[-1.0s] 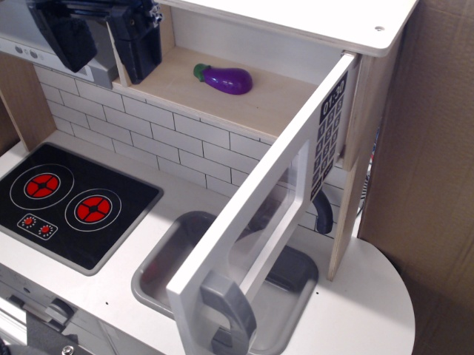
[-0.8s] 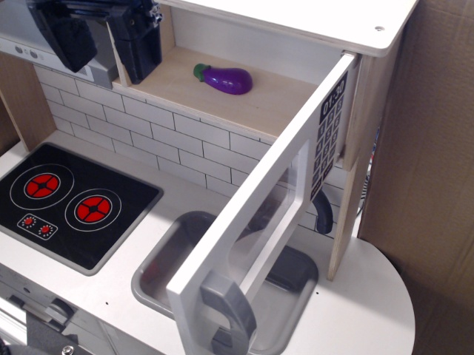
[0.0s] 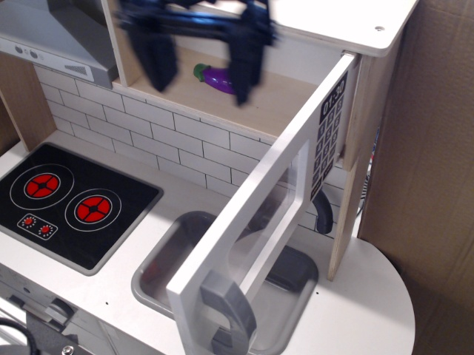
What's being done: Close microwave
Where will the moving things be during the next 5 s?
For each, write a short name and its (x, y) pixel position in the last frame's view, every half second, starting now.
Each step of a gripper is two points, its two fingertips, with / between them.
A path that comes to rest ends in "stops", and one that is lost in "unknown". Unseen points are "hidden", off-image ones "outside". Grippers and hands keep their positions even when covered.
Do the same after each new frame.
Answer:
white microwave door: (267, 213) (267, 213) (267, 213) (230, 176) (203, 136) (203, 136) (203, 136) (203, 124) (209, 96) (219, 83) (229, 72)
black robot gripper: (161, 91)/(241, 104) (208, 135)/(284, 160) (213, 157)/(284, 186) (153, 129)/(215, 157) (81, 78)/(139, 107) (97, 95)/(170, 125) (174, 179)/(241, 197) (172, 169)/(229, 187) (167, 135)/(218, 155) (179, 120)/(227, 137) (190, 106)/(237, 121)

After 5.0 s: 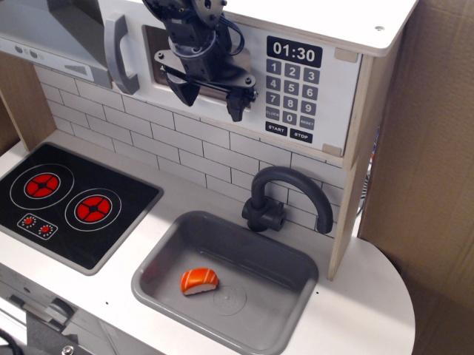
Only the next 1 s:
black robot gripper: (190, 106)/(237, 121) (184, 111)/(232, 126) (179, 116)/(227, 130)

